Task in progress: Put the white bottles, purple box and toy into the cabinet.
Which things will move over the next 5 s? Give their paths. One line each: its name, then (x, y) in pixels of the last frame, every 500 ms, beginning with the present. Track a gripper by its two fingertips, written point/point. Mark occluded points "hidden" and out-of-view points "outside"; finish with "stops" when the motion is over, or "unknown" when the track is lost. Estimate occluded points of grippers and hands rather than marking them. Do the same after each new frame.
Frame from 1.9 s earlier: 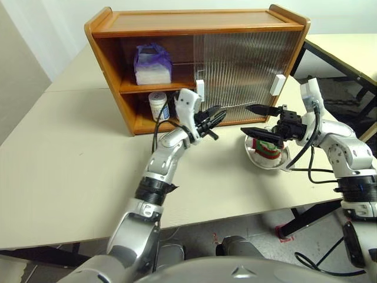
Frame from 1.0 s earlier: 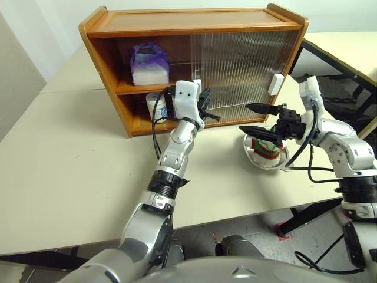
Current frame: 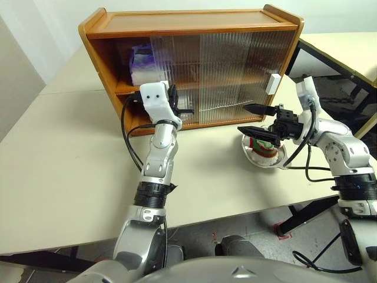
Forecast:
ribbed glass sliding door: (201, 80) (187, 80) (177, 80) (167, 80) (162, 79) (156, 79) (153, 80) stops
cracked ribbed glass sliding door: (242, 77) (246, 78) (251, 78) (256, 78) (252, 78) (247, 76) (243, 75) (243, 75) (243, 75) (228, 76) (206, 77)
white plush bear in sweater: (265, 147) (267, 147) (271, 148) (274, 149) (272, 148) (268, 147) stops
steel bowl with handles: (264, 147) (267, 149) (270, 150) (273, 152) (271, 151) (268, 149) stops
left gripper: (173, 84)/(176, 86) (170, 84)/(176, 87) (175, 84)/(186, 89) (179, 84)/(195, 90) (171, 90)/(188, 105) (166, 97)/(180, 116) (165, 101)/(180, 120) (164, 100)/(179, 119) (163, 98)/(179, 117) stops
right gripper: (243, 107)/(237, 128) (240, 105)/(235, 126) (238, 105)/(233, 126) (236, 104)/(231, 126) (242, 102)/(235, 122) (263, 97)/(253, 112) (285, 89)/(276, 97) (284, 85)/(278, 91) (282, 82)/(281, 85) (269, 80)/(267, 82) (249, 81)/(248, 83)

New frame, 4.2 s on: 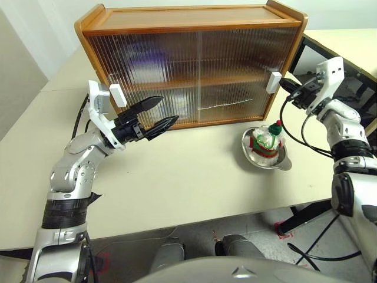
cracked ribbed glass sliding door: (241, 75) (219, 76) (197, 77) (177, 78) (159, 79) (163, 78) (162, 79) (157, 82) stops
right gripper: (280, 80)/(279, 82) (261, 80)/(259, 83) (241, 81)/(240, 83) (224, 84)/(223, 86) (209, 79)/(208, 81) (236, 75)/(233, 79) (273, 87)/(259, 101) (287, 111)/(276, 123) (286, 135)/(276, 149) (279, 138)/(267, 152) (276, 139)/(264, 152)

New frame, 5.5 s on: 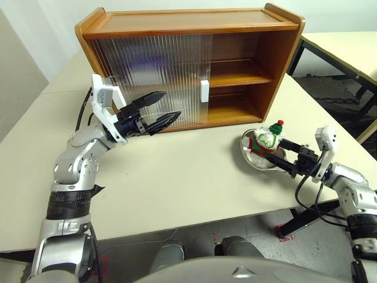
white plush bear in sweater: (263, 146) (264, 146) (265, 138) (264, 103) (250, 74) (243, 70) (247, 62) (245, 60) (243, 52) stops
left gripper: (166, 92)/(181, 111) (166, 92)/(181, 111) (166, 92)/(182, 112) (168, 93)/(182, 112) (166, 94)/(181, 114) (165, 96)/(181, 115) (164, 96)/(180, 114) (160, 97)/(177, 116) (158, 96)/(176, 114) (160, 96)/(177, 115) (162, 96)/(179, 115)
right gripper: (273, 140)/(262, 153) (272, 141)/(262, 148) (268, 133)/(264, 136) (267, 98)/(264, 100) (251, 71)/(247, 73) (244, 67)/(241, 69) (250, 58)/(246, 61) (246, 57)/(243, 60) (245, 50)/(242, 52) (251, 50)/(239, 55) (262, 56)/(244, 67)

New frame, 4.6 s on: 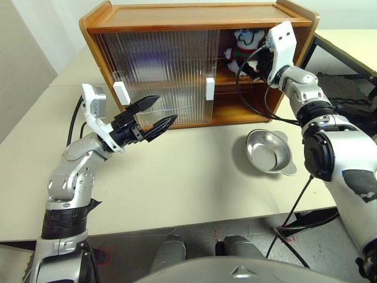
white plush bear in sweater: (244, 52) (244, 53) (243, 53) (238, 54) (236, 56) (240, 55) stops
steel bowl with handles: (269, 152) (269, 151) (268, 151) (264, 149) (262, 149) (265, 152) (267, 152) (268, 152) (268, 152) (265, 147) (254, 130)
left gripper: (160, 96)/(177, 115) (162, 97)/(179, 115) (165, 97)/(181, 116) (167, 97)/(183, 117) (168, 98)/(183, 118) (167, 99)/(182, 118) (167, 99)/(182, 117) stops
right gripper: (255, 50)/(237, 60) (264, 58)/(246, 69) (272, 66)/(254, 79) (284, 87)/(267, 100) (291, 111)/(281, 123) (298, 129)/(294, 141) (301, 156)/(292, 172) (292, 158)/(284, 173) (289, 158)/(284, 169) (287, 156)/(287, 159) (275, 140)/(276, 142)

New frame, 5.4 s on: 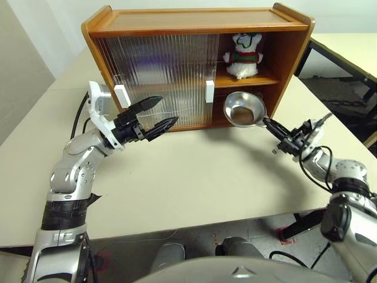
ribbed glass sliding door: (154, 82) (160, 80) (163, 80) (163, 80) (166, 80) (166, 80) (165, 80) (157, 80) stops
cracked ribbed glass sliding door: (164, 81) (168, 80) (171, 80) (171, 80) (174, 80) (174, 80) (173, 80) (166, 80) (164, 80) (165, 80) (183, 79)
white plush bear in sweater: (242, 55) (247, 55) (250, 55) (250, 55) (253, 57) (253, 57) (252, 57) (244, 56) stops
steel bowl with handles: (245, 109) (236, 97) (232, 95) (239, 97) (249, 102) (246, 103) (243, 104) (237, 102) stops
right gripper: (263, 119)/(263, 121) (251, 103)/(250, 105) (246, 99)/(245, 101) (250, 103)/(249, 105) (258, 115)/(256, 117) (264, 111)/(259, 121) (259, 114)/(258, 126) (235, 118)/(234, 123) (212, 112)/(211, 113) (199, 93)/(197, 95) (214, 88)/(213, 90)

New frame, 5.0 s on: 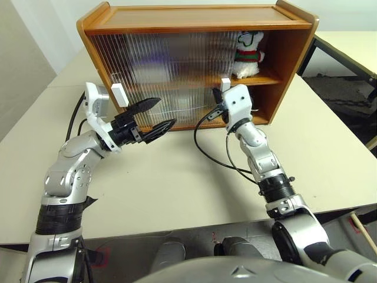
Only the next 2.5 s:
cracked ribbed glass sliding door: (183, 79) (212, 78) (243, 77) (246, 77) (244, 78) (239, 79)
left gripper: (161, 98)/(177, 119) (163, 98)/(178, 119) (163, 98)/(179, 119) (162, 101)/(177, 122) (138, 117)/(156, 132) (74, 132)/(102, 134)
right gripper: (214, 88)/(213, 90) (241, 86)/(239, 88) (269, 85)/(267, 87) (275, 93)/(268, 96) (299, 113)/(275, 120) (319, 116)/(295, 120)

